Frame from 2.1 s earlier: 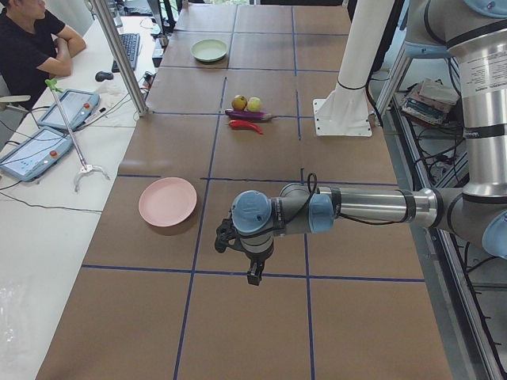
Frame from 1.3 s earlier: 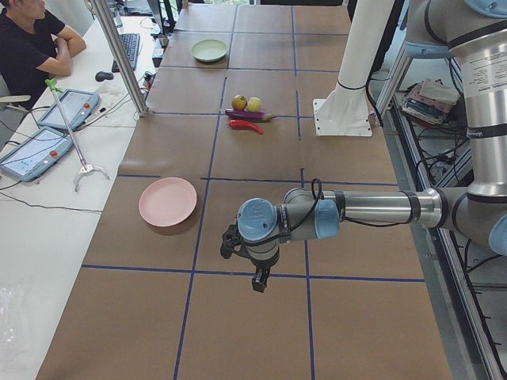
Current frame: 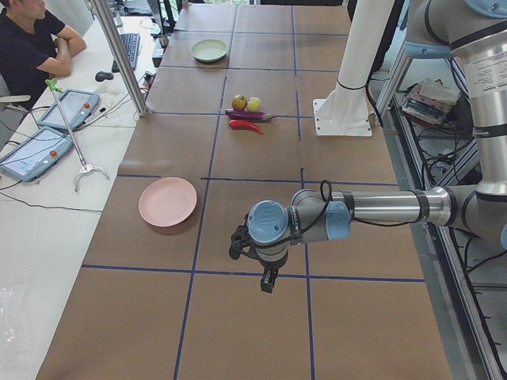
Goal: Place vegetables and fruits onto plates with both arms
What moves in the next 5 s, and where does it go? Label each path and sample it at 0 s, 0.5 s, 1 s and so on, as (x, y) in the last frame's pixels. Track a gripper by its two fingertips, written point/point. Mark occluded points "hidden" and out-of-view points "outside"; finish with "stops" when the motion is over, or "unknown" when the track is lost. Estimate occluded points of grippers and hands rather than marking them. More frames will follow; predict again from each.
red-yellow pomegranate: (239, 103) (239, 103) (239, 103) (239, 103) (239, 103) (239, 103) (239, 103) (239, 103) (237, 100) (226, 81) (216, 51)
robot's left gripper: (270, 285)/(279, 256) (269, 283)/(278, 254) (267, 276)/(276, 248) (264, 271)/(274, 243) (263, 270)/(273, 243) (263, 270)/(273, 242) (263, 269)/(273, 241) (263, 269)/(273, 241) (263, 269)/(273, 241) (256, 259)/(267, 232) (234, 216)/(244, 192)
robot's right gripper: (276, 3)/outside (268, 5)/outside (255, 20)/(254, 15) (252, 44)/(253, 38) (244, 72)/(246, 63) (233, 94)/(237, 84) (235, 105)/(237, 94) (238, 109)/(239, 97) (237, 108)/(238, 99) (225, 86)/(227, 77) (212, 53)/(213, 44)

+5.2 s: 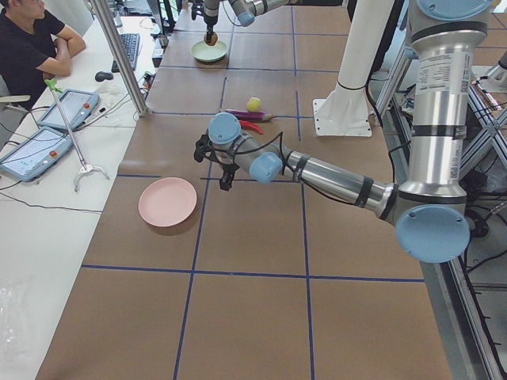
red-yellow pomegranate: (211, 38) (214, 41) (218, 44) stops
red chili pepper: (246, 125) (246, 125) (246, 125) (244, 126) (243, 127) (222, 125) (196, 148) (170, 188) (166, 196) stops
robot's left gripper: (229, 187)/(237, 165) (230, 143)/(235, 126) (231, 127)/(236, 113) (239, 131)/(243, 120) (238, 132)/(240, 126) (221, 124)/(222, 120) (184, 148)/(184, 143) (162, 195)/(163, 190) (148, 203)/(151, 192) (148, 192)/(151, 174) (151, 187)/(153, 169)
robot's right gripper: (210, 44)/(212, 35) (213, 45)/(214, 36) (213, 37)/(215, 27) (217, 29)/(220, 21) (219, 27)/(222, 19) (224, 27)/(226, 20) (241, 53)/(243, 47) (261, 77)/(263, 71) (260, 94)/(263, 85) (252, 105)/(256, 95) (250, 109)/(254, 98)

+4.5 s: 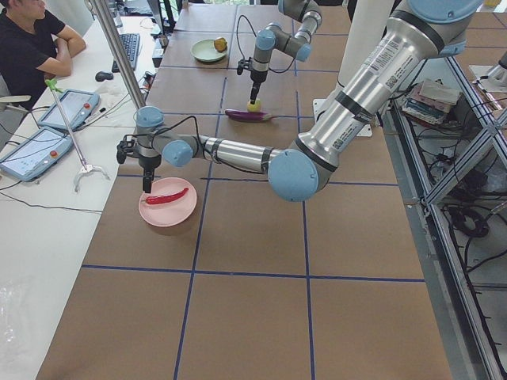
yellow-green peach: (254, 104) (254, 104) (254, 105) (245, 93) (230, 73) (219, 63) (208, 55) (199, 48) stops
purple eggplant: (249, 115) (249, 115) (249, 115) hidden hidden hidden hidden (249, 115) (247, 114) (244, 114) (217, 124)
robot's left gripper: (148, 192)/(151, 175) (151, 187)/(153, 169) (152, 183)/(154, 165) (171, 169)/(170, 152) (202, 142)/(203, 126) (216, 126)/(218, 110) (229, 116)/(232, 101) (236, 118)/(240, 104) (238, 122)/(242, 110) (235, 119)/(237, 114) (206, 129)/(207, 123)
robot's right gripper: (252, 105)/(256, 95) (250, 109)/(254, 98) (251, 110)/(254, 99) (250, 108)/(253, 99) (230, 78)/(234, 71) (207, 56)/(212, 48) (199, 51)/(203, 43) (197, 45)/(203, 35) (195, 33)/(201, 24) (198, 28)/(203, 20) (218, 24)/(222, 20)

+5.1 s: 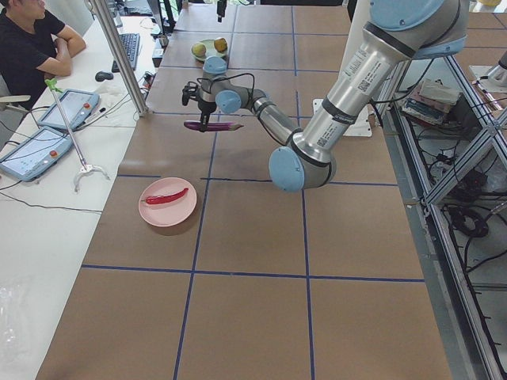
purple eggplant: (212, 126) (174, 173) (163, 193) (165, 201) (169, 207) stops
robot's left gripper: (200, 135)/(201, 129) (164, 181)/(165, 174) (148, 207)/(148, 200) (157, 208)/(158, 201) (159, 215)/(160, 198) (164, 200)/(166, 180) (198, 198)/(202, 175) (222, 230)/(231, 205) (230, 245)/(241, 218) (240, 252)/(250, 225) (251, 262)/(261, 235)
robot's right gripper: (223, 24)/(225, 19) (243, 21)/(243, 16) (244, 21)/(244, 15) (244, 21)/(244, 15) (244, 21)/(244, 16) (243, 17)/(244, 12) (247, 8)/(247, 3) (262, 1)/outside (271, 1)/outside (273, 2)/outside (275, 2)/outside

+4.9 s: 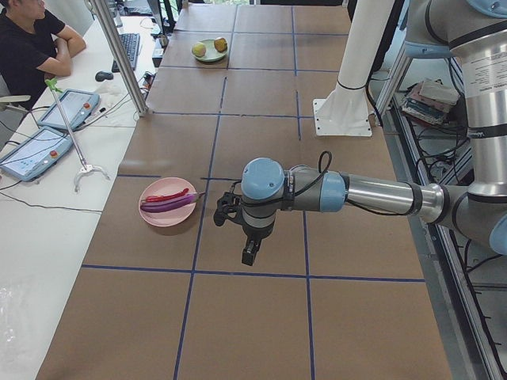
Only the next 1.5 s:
robot's left gripper: (250, 260)/(260, 233) (255, 265)/(264, 237) (267, 270)/(275, 242) (269, 269)/(276, 241)

